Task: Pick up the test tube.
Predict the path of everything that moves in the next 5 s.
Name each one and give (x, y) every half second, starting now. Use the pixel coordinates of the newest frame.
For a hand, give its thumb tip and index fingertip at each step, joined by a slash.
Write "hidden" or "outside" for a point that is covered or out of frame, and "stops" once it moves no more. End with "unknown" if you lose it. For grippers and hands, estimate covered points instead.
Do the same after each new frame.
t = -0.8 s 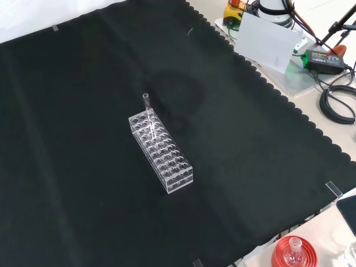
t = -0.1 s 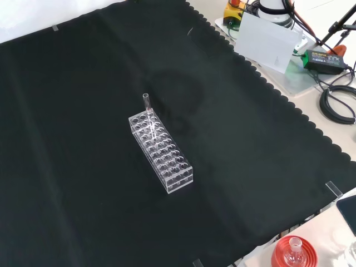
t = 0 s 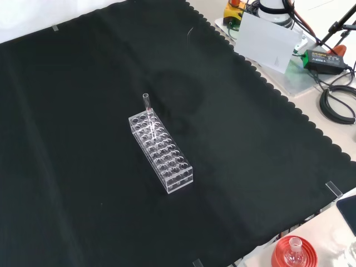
white five-fingered robot hand: outside outside outside outside outside (168, 8)/(136, 8) (162, 32)/(131, 34) (158, 59)/(128, 64) (155, 82)/(128, 88) (156, 92)/(131, 99) (160, 93)/(137, 100)

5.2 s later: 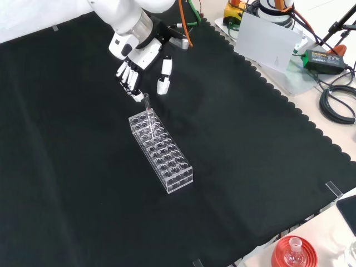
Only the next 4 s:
clear glass test tube: (150, 117) (151, 117) (151, 117) (151, 116) (151, 116) (150, 116) (149, 113) (148, 109) (146, 102)
white five-fingered robot hand: (161, 93)/(140, 100) (163, 98)/(145, 105) (157, 100)/(145, 104) (155, 100)/(144, 104) (155, 101)/(144, 105) (154, 101)/(144, 104) (152, 98)/(142, 101) (150, 93)/(139, 97) (147, 86)/(137, 90)

